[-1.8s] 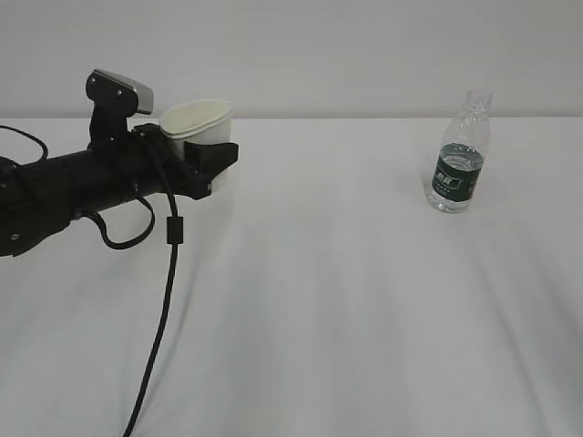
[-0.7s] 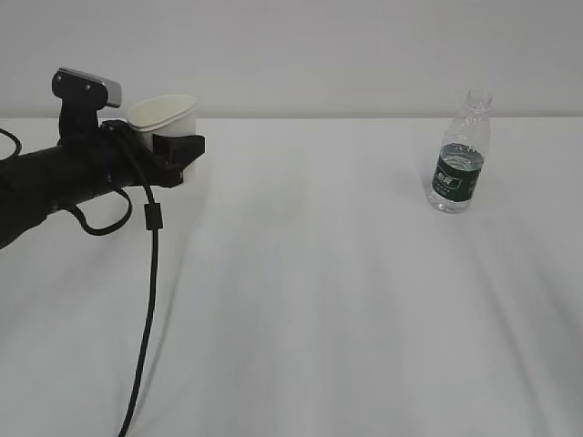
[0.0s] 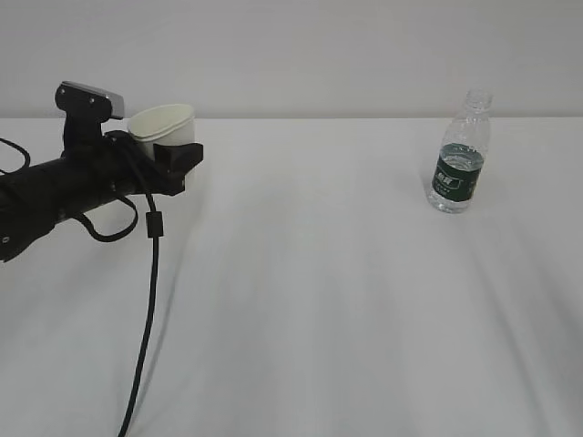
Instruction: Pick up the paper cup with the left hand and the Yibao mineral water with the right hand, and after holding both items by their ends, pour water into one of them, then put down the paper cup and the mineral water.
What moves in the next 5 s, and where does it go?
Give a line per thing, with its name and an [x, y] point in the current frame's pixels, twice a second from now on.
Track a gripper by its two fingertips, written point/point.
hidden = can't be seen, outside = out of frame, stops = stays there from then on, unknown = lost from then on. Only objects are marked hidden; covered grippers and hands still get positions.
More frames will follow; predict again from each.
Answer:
white paper cup: [167, 146] [160, 145] [152, 142] [145, 141] [138, 141] [131, 146] [125, 151] [127, 165] [129, 174] [131, 183] [133, 188]
robot's left gripper: [176, 142]/[200, 150] [166, 141]/[191, 149] [157, 137]/[182, 144] [154, 140]/[180, 147] [140, 137]/[167, 142] [135, 150]/[162, 155] [126, 148]/[153, 152] [127, 160]/[154, 164] [128, 170]/[155, 173] [130, 182]/[156, 185] [132, 186]/[157, 189]

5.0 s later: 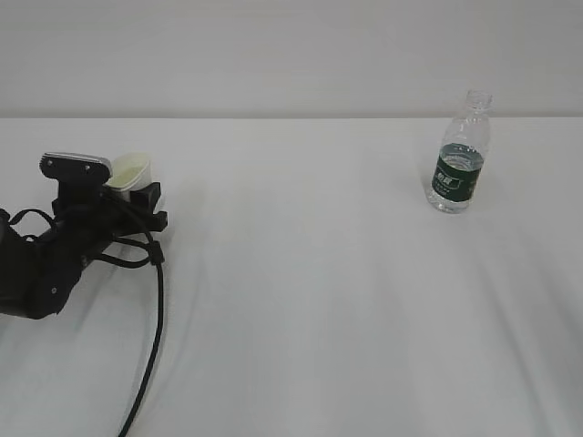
robot's left gripper: [132, 186]/[157, 189] [125, 184]/[150, 187] [126, 185]/[151, 189] [136, 186]/[161, 191] [137, 199]/[169, 206] [133, 203]/[166, 211] [129, 193]/[164, 201] [129, 197]/[164, 206] [124, 195]/[160, 205] [117, 200]/[153, 210] [104, 200]/[142, 210]

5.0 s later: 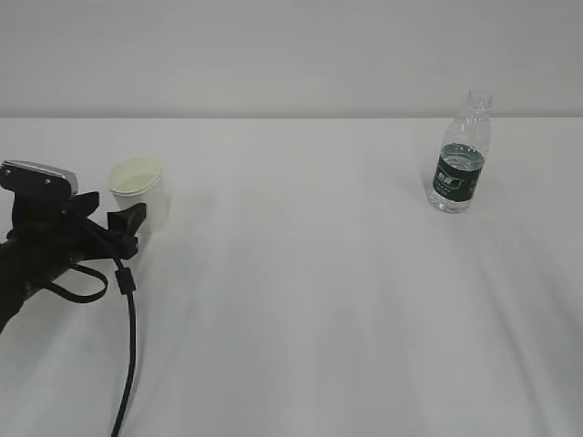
robot's left gripper: [104, 200]/[142, 210] [81, 183]/[123, 192] [50, 119]/[97, 129] [29, 95]/[79, 105] [14, 81]/[65, 91] outside/[47, 76] outside/[8, 48] outside outside outside outside

